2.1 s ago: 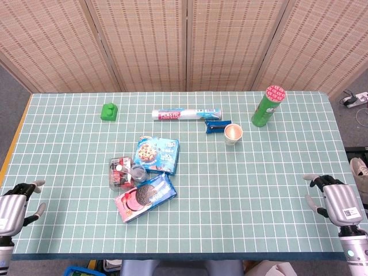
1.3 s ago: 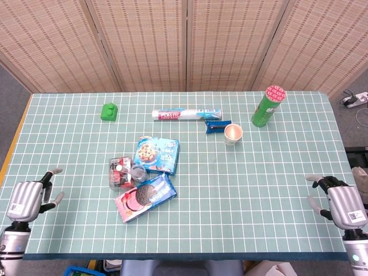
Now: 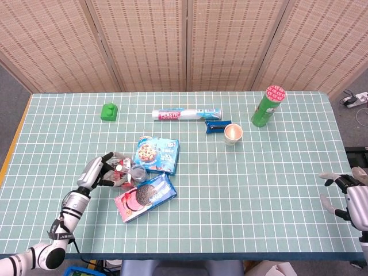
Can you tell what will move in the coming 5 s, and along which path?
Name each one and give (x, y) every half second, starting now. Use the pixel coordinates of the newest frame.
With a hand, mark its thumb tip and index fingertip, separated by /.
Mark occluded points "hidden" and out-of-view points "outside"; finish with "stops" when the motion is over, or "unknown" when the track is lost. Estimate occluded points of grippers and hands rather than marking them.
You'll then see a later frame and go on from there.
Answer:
clear test tube with white cap: (131, 172) (131, 173) (133, 174) (133, 173) (133, 171) (129, 166) (112, 160) (96, 159) (96, 161) (93, 161) (92, 160)
left hand: (125, 179)/(124, 157) (138, 179)/(137, 159) (141, 175)/(139, 162) (140, 170)/(136, 164) (140, 166)/(135, 164) (136, 158)/(130, 158) (119, 151)/(112, 152) (103, 148)/(96, 151) (101, 150)/(94, 152) (101, 151)/(94, 154) (102, 153)/(95, 155)

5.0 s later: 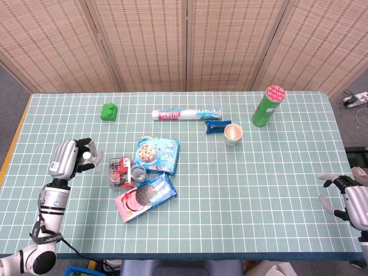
clear test tube with white cap: (92, 160) (100, 165) (96, 161) (112, 162) (126, 162) (128, 163) (129, 167) (131, 170) stops
left hand: (102, 153)/(95, 155) (105, 154)/(98, 157) (104, 154)/(98, 155) (117, 151)/(111, 153) (132, 151)/(126, 152) (135, 154)/(129, 154) (135, 158)/(130, 157) (137, 162)/(133, 159) (136, 164)/(136, 154) (135, 174)/(134, 146) (120, 177)/(117, 150)

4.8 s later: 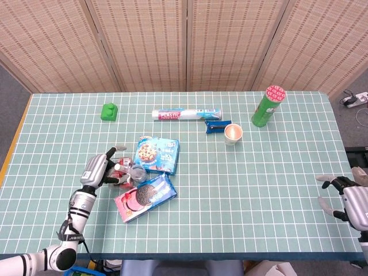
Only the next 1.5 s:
left hand: (128, 175)/(126, 148) (107, 181)/(104, 153) (67, 198)/(62, 171) (50, 208)/(47, 182)

